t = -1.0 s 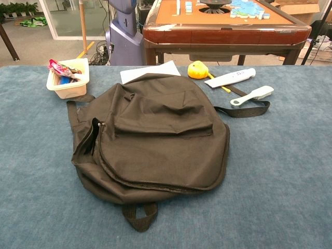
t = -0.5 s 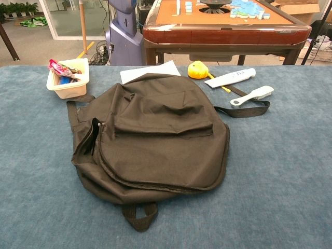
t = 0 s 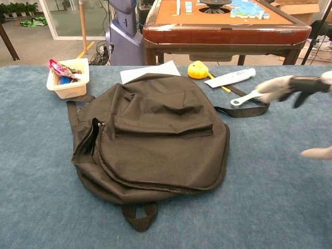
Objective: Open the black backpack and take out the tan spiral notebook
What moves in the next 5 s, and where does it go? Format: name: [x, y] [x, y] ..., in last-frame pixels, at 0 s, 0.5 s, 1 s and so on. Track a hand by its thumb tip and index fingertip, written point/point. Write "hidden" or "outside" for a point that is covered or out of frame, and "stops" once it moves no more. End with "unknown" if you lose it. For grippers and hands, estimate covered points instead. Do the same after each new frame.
black backpack: [150, 140] [150, 140] [150, 140] [151, 139] [151, 137] [151, 137] [151, 137] [150, 138] [151, 132] [152, 124] [153, 126]
left robot hand: outside outside outside outside outside outside outside outside [50, 105]/[55, 105] [84, 127]/[92, 121] [96, 151]/[126, 128]
right robot hand: [301, 154]/[258, 91] [226, 189]/[179, 126] [191, 196]/[149, 136] [175, 196]/[137, 138] [181, 185]/[146, 127] [183, 182]/[145, 124] [179, 161]/[156, 139] [170, 107]/[162, 98] [173, 67]/[169, 63] [177, 47]/[172, 43] [177, 51]/[172, 46]

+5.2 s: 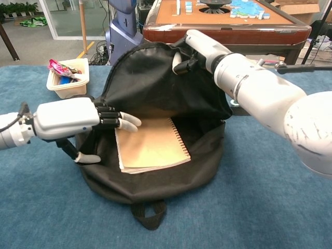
black backpack: [153, 127] [153, 127] [153, 128] [153, 128] [154, 129] [155, 128] [155, 130] [153, 134] [152, 139] stops
tan spiral notebook: [148, 141] [148, 141] [148, 141] [151, 140] [154, 137] [152, 132] [143, 117] [110, 87] [68, 53] [73, 60] [83, 94]
left robot hand: [100, 159]/[137, 130] [111, 163]/[148, 135] [118, 163]/[154, 136] [124, 161]/[156, 134] [129, 151]/[147, 139] [136, 132]/[142, 129] [124, 95]/[128, 89] [92, 49]/[97, 45] [57, 3]/[62, 3] [82, 22]/[86, 16] [96, 70]/[108, 51]
right robot hand: [177, 53]/[173, 48] [178, 56]/[173, 51] [179, 57]/[175, 52] [181, 58]/[176, 53] [183, 58]/[179, 53] [188, 57]/[183, 51] [192, 62]/[187, 57] [196, 96]/[179, 67] [199, 140]/[167, 78] [250, 92]/[226, 13] [284, 71]/[263, 0]

